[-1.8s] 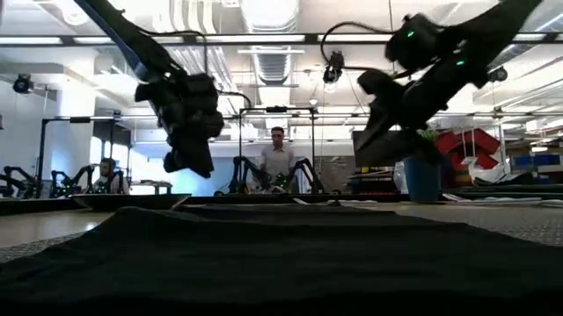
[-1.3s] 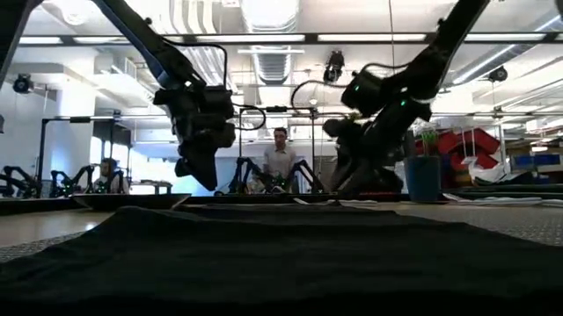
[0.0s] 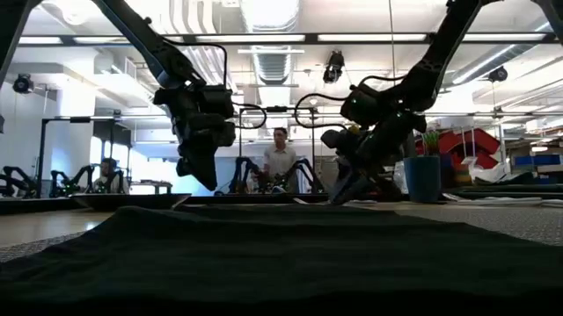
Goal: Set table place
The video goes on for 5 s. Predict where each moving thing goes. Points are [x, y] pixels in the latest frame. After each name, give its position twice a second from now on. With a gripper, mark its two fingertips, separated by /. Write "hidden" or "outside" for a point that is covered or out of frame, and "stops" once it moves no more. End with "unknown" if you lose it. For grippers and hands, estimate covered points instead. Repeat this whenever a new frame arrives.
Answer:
left gripper: [212, 190]/[216, 185] [208, 202]/[216, 198] [212, 203]/[217, 200] [216, 203]/[218, 201] [218, 194]/[222, 193] [216, 180]/[219, 179] [223, 189]/[227, 187] [224, 199]/[229, 196] [227, 201]/[233, 199] [230, 204]/[236, 202] [223, 196]/[228, 194]
right gripper: [329, 202]/[334, 205] [330, 203]/[333, 205] [330, 203]/[333, 205] [330, 203]/[333, 205] [328, 175]/[332, 177] [330, 167]/[334, 170] [334, 170]/[338, 173] [332, 185]/[335, 187] [332, 183]/[335, 185] [332, 180]/[335, 183] [329, 172]/[332, 174]

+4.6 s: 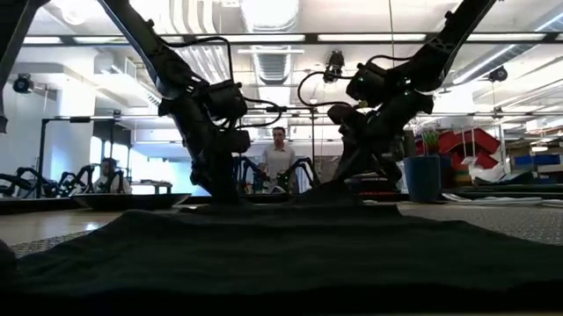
dark green cloth: [281, 255] [280, 243] [279, 237] [279, 230] [279, 222] [279, 223] [279, 226] [279, 229] [279, 236] [278, 240] [277, 242]
left gripper: [230, 205]/[237, 203] [221, 194]/[226, 192] [225, 165]/[230, 163] [226, 141]/[231, 139] [225, 119]/[231, 117] [226, 121]/[231, 118] [227, 129]/[233, 126] [229, 136]/[234, 133] [230, 159]/[235, 158] [228, 169]/[234, 167] [224, 175]/[232, 173]
right gripper: [332, 180]/[335, 183] [328, 169]/[332, 172] [330, 152]/[334, 154] [336, 132]/[340, 134] [343, 111]/[348, 114] [343, 113]/[348, 115] [341, 120]/[346, 123] [340, 127]/[344, 130] [327, 160]/[331, 163] [325, 168]/[330, 172] [325, 169]/[333, 175]

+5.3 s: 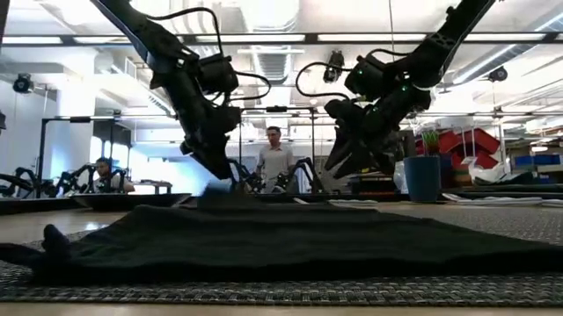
left gripper: [222, 179]/[231, 176] [226, 174]/[238, 171] [237, 166]/[249, 165] [241, 163]/[253, 162] [241, 163]/[254, 162] [241, 162]/[255, 162] [242, 162]/[256, 162] [245, 157]/[258, 153] [251, 151]/[262, 139] [257, 144]/[266, 125] [250, 155]/[257, 141]
right gripper: [325, 170]/[334, 177] [318, 158]/[331, 174] [317, 146]/[327, 165] [318, 137]/[326, 159] [316, 134]/[324, 156] [312, 133]/[321, 154] [309, 131]/[319, 153] [304, 124]/[314, 145] [299, 112]/[307, 133] [294, 101]/[301, 122] [311, 121]/[318, 139]

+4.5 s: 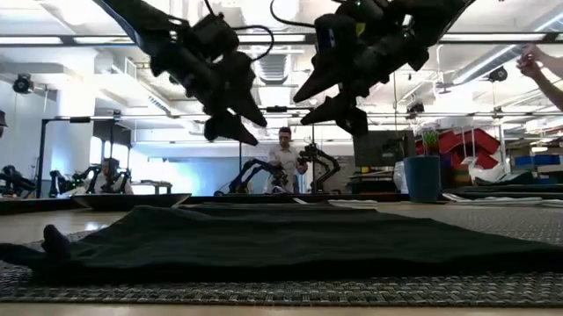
dark green cloth: [276, 244] [276, 244] [276, 244] [276, 244] [276, 244] [276, 244] [276, 244] [276, 244] [278, 247] [283, 255] [288, 261]
grey woven placemat: [296, 255] [296, 255] [296, 255] [296, 255] [296, 255] [296, 255] [296, 255] [296, 255] [298, 258] [301, 265] [305, 270]
left gripper: [257, 144]/[266, 125] [250, 155]/[257, 141] [244, 167]/[249, 157] [238, 178]/[241, 174] [251, 183]/[256, 180] [251, 178]/[255, 175] [247, 190]/[251, 188] [245, 198]/[250, 196] [244, 202]/[249, 200] [242, 209]/[248, 208] [239, 211]/[245, 210]
right gripper: [294, 101]/[301, 122] [311, 121]/[318, 139] [329, 140]/[336, 157] [347, 160]/[354, 174] [361, 168]/[368, 177] [363, 165]/[370, 172] [373, 191]/[381, 198] [377, 205]/[386, 212] [374, 205]/[383, 212] [368, 207]/[377, 212] [366, 203]/[374, 208]

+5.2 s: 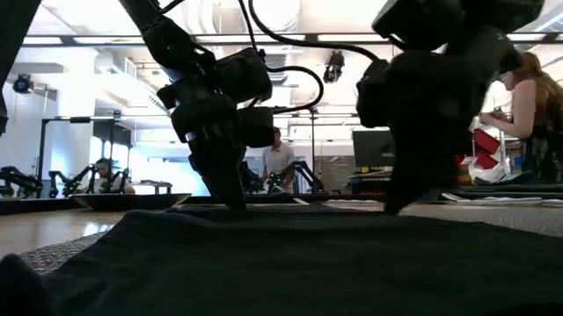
dark green cloth: [289, 262] [271, 258] [274, 241] [275, 239] [275, 239] [279, 239] [283, 239] stops
grey woven placemat: [305, 271] [289, 267] [291, 249] [293, 247] [293, 247] [295, 247] stops
left gripper: [238, 211]/[245, 210] [236, 211]/[242, 210] [234, 192]/[255, 188] [282, 179]/[287, 176] [250, 196]/[254, 194] [245, 201]/[250, 199] [240, 206]/[245, 205] stops
right gripper: [384, 210]/[392, 215] [363, 218]/[376, 222] [348, 211]/[356, 216] [352, 199]/[357, 205] [376, 182]/[387, 196] [358, 187]/[371, 200] [341, 193]/[355, 205] [341, 197]/[356, 208] [349, 200]/[361, 209] [347, 201]/[354, 206] [341, 191]/[346, 195]

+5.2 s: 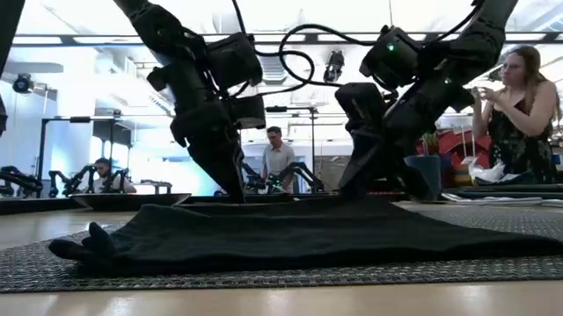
dark green cloth: [286, 238] [286, 237] [284, 239] [281, 239] [269, 242] [264, 243] [259, 243] [256, 244] stops
grey woven placemat: [299, 247] [299, 247] [299, 247] [297, 248] [289, 251] [286, 252] [282, 253] stops
left gripper: [240, 204]/[245, 202] [244, 183]/[247, 180] [249, 181]/[252, 178] [247, 185]/[251, 182] [241, 191]/[246, 188] [242, 191]/[247, 189] [243, 192]/[247, 189] [245, 192]/[249, 190] [248, 190]/[252, 187] [249, 189]/[253, 186] [257, 176]/[260, 173]
right gripper: [339, 185]/[343, 190] [339, 182]/[343, 185] [345, 177]/[350, 183] [352, 191]/[364, 199] [344, 195]/[358, 208] [338, 193]/[351, 204] [333, 191]/[344, 200] [331, 193]/[339, 199] [333, 195]/[341, 202] [332, 195]/[337, 199] [324, 185]/[328, 188]

